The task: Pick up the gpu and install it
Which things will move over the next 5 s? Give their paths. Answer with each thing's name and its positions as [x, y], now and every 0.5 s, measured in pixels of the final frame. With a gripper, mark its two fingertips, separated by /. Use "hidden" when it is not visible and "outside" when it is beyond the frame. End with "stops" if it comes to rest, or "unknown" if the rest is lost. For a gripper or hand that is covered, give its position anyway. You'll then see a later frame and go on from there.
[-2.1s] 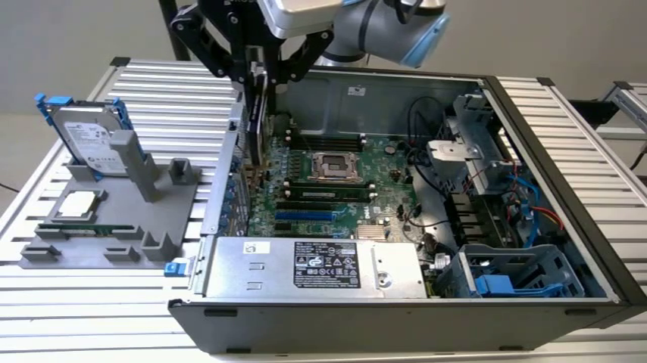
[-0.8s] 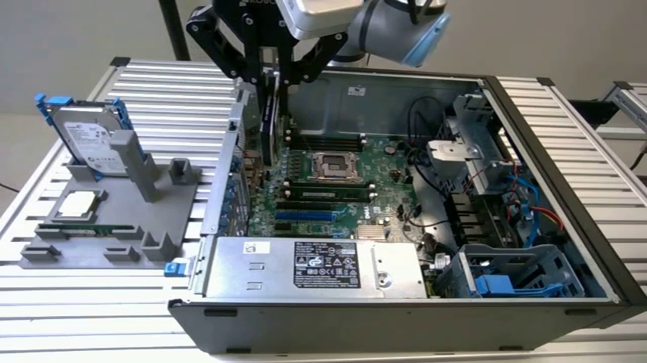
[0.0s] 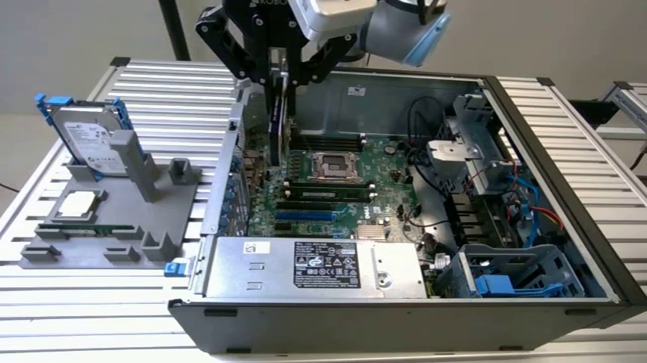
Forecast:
black graphics card: [279, 108] [284, 109] [289, 109] [294, 109] [300, 109] [304, 110] [309, 110] [313, 110] [317, 110] [323, 111] [327, 111]
black two-finger gripper: [271, 114]/[288, 114] [276, 115]/[293, 115] [281, 115]/[298, 115] [286, 115]/[303, 115] [292, 116]/[309, 116] [296, 116]/[313, 116] [300, 116]/[317, 116] [305, 117]/[322, 117] [308, 117]/[326, 117] [313, 117]/[331, 117] [317, 117]/[335, 117]

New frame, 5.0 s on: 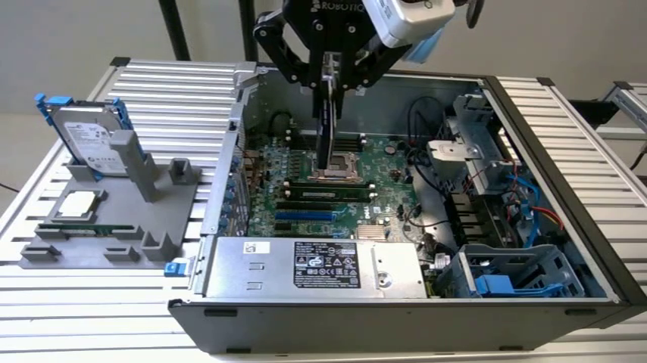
black graphics card: [327, 111] [332, 111] [337, 111] [341, 111] [344, 112] stops
black two-finger gripper: [317, 117]/[335, 117] [323, 118]/[340, 118] [328, 118]/[345, 118] [333, 118]/[350, 118] [336, 119]/[353, 119] stops

